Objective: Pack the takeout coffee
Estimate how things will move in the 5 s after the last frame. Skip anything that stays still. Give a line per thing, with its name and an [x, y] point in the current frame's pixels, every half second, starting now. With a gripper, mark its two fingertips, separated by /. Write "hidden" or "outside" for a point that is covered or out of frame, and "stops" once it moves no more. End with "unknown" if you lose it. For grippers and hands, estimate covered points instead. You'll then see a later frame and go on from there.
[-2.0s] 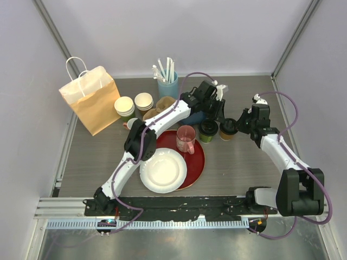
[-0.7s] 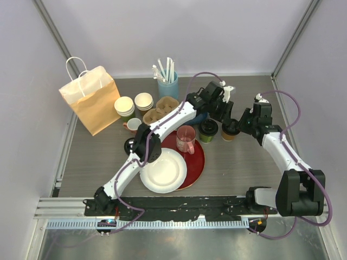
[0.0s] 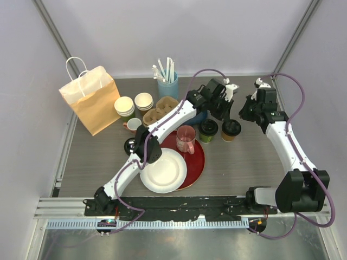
robot's left gripper: [228, 121]/[229, 121] [228, 127]/[228, 127] [230, 122]/[230, 122] [224, 114]/[227, 116] [146, 74]/[160, 83] [74, 103]/[93, 107] [74, 103]/[91, 109] [76, 92]/[91, 99] [89, 104]/[91, 105] [87, 107]/[87, 107] [82, 105]/[82, 105]
robot's right gripper: [240, 114]/[240, 114] [235, 126]/[235, 126] [235, 121]/[235, 121] [235, 107]/[237, 108] [216, 100]/[226, 99] [204, 106]/[214, 104] [199, 111]/[209, 108] [199, 115]/[209, 111] [202, 129]/[210, 121] [204, 142]/[210, 130] [206, 138]/[212, 126]

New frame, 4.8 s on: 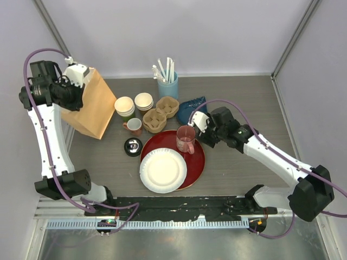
green lidded coffee cup: hidden hidden hidden hidden hidden [209, 127] [210, 126] [214, 121] [218, 116] [222, 111] [222, 108]
brown lidded coffee cup: hidden [230, 129] [230, 129] [230, 129] hidden [230, 129] [230, 129] [232, 129] [236, 127] [243, 124] [255, 126]
robot's right gripper: [205, 139]/[210, 126] [208, 136]/[215, 124] [211, 133]/[217, 122] [206, 134]/[213, 120] [201, 137]/[201, 137] [201, 140]/[201, 140] [200, 132]/[200, 132] [204, 129]/[204, 129] [215, 126]/[215, 126] [221, 122]/[221, 122] [226, 120]/[226, 120]

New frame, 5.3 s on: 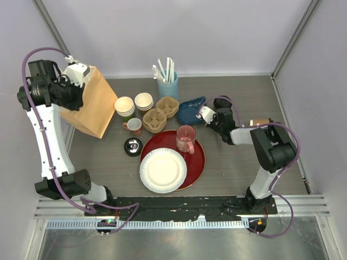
brown lidded coffee cup: [262, 126] [265, 128] [265, 128] [265, 128] [263, 130] [260, 132] [258, 132] [258, 118] [265, 111] [266, 113] [265, 115]
robot's right gripper: [217, 121]/[217, 121] [254, 91]/[271, 94] [283, 117]/[292, 125] [278, 119]/[285, 126] [269, 121]/[276, 128] [265, 123]/[270, 126] [262, 122]/[267, 124] [260, 103]/[265, 102] [259, 104]/[262, 102] [259, 103]/[263, 102] [250, 107]/[262, 102]

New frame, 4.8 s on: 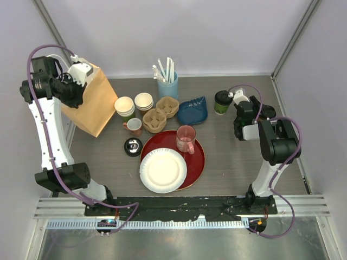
brown paper bag: [89, 99] [89, 99] [88, 99] [87, 98] [85, 96] [83, 94] [85, 86] [86, 77] [87, 73] stops
brown lidded coffee cup: [265, 115] [265, 116] [265, 116] [263, 113] [261, 110] [259, 107] stops
round red tray: [173, 160] [173, 160] [173, 160] [173, 160] [173, 160] [173, 160] [173, 160] [173, 160] [170, 161] [164, 163] [158, 166]
white paper plate: [163, 170] [163, 170] [163, 170] [163, 170] [163, 170] [163, 170] [163, 170] [163, 170] [160, 172] [154, 174] [149, 177]
large pink mug: [186, 139] [186, 139] [186, 139] [186, 139] [186, 139] [186, 139] [186, 139] [186, 139] [183, 140] [176, 141] [170, 143]
black plastic lid: [133, 147] [133, 147] [133, 147] [133, 147] [133, 147] [133, 147] [133, 147] [133, 147] [131, 146] [128, 145] [124, 144]
robot's left gripper: [82, 102]/[82, 102] [82, 102]/[82, 102] [81, 102]/[81, 102] [79, 100]/[79, 100] [75, 99]/[75, 99] [75, 98]/[75, 98] [80, 90]/[80, 90] [79, 86]/[80, 86] [79, 83]/[79, 83] stops
robot's right gripper: [253, 108]/[263, 104] [254, 98]/[258, 98] [269, 130]/[269, 130] [268, 135]/[268, 135] [266, 120]/[266, 120] [266, 115]/[266, 117] [262, 120]/[267, 128] [214, 133]/[223, 135] [203, 155]/[209, 155] [200, 160]/[200, 160] [188, 162]/[188, 162]

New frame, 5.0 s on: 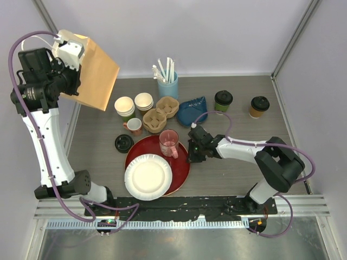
brown paper bag: [87, 71] [87, 71] [88, 71] [89, 72] [100, 75] [139, 92] [177, 110] [195, 122] [194, 130] [193, 138] [192, 141]
round red tray: [158, 166] [144, 162] [129, 162] [117, 162] [113, 162] stops
white paper plate: [148, 177] [134, 173] [120, 174] [110, 173] [106, 173] stops
large pink mug: [169, 143] [153, 139] [137, 138] [124, 137] [119, 137] stops
black plastic lid: [124, 144] [113, 138] [106, 133] [102, 129] [101, 128] [101, 128] [101, 128] [101, 128] [101, 128] [101, 128] hidden
robot's left gripper: [80, 82]/[80, 82] [80, 81]/[80, 81] [81, 81]/[81, 81] [81, 81]/[81, 81] [94, 81]/[94, 81] [131, 83]/[131, 83] [174, 108]/[174, 108] [179, 143]/[179, 143] [186, 124]/[187, 143] [132, 85]/[141, 92] [154, 105]/[161, 106]
robot's right gripper: [187, 161]/[188, 161] [174, 156]/[174, 156] [159, 154]/[160, 154] [144, 150]/[144, 150] [137, 149]/[144, 147] [165, 126]/[176, 121] [235, 112]/[250, 113] [241, 111]/[256, 112] [240, 111]/[255, 112] stops

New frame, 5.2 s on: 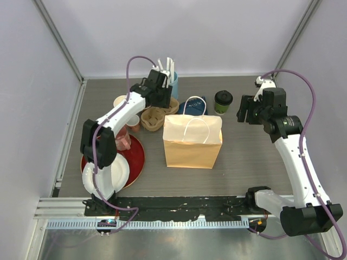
cardboard cup carrier: [160, 112] [160, 112] [160, 112] [160, 113] [159, 110] [155, 100] [157, 100] [166, 110] [173, 110] [178, 106] [183, 107]
robot's left gripper: [159, 104]/[167, 105] [154, 101]/[163, 102] [156, 107]/[162, 108] [160, 108]/[160, 109] [160, 105]/[161, 106] [159, 95]/[159, 95] [148, 77]/[148, 77] [165, 98]/[165, 98] [183, 103]/[183, 104] [183, 99]/[184, 99] [185, 99]/[185, 99]
robot's right gripper: [239, 114]/[253, 115] [239, 116]/[253, 116] [239, 116]/[253, 116] [239, 116]/[253, 116] [239, 116]/[253, 116] [239, 116]/[254, 116] [239, 116]/[254, 116] [239, 117]/[254, 116] [238, 118]/[252, 117] [218, 121]/[226, 111] [201, 130]/[203, 126]

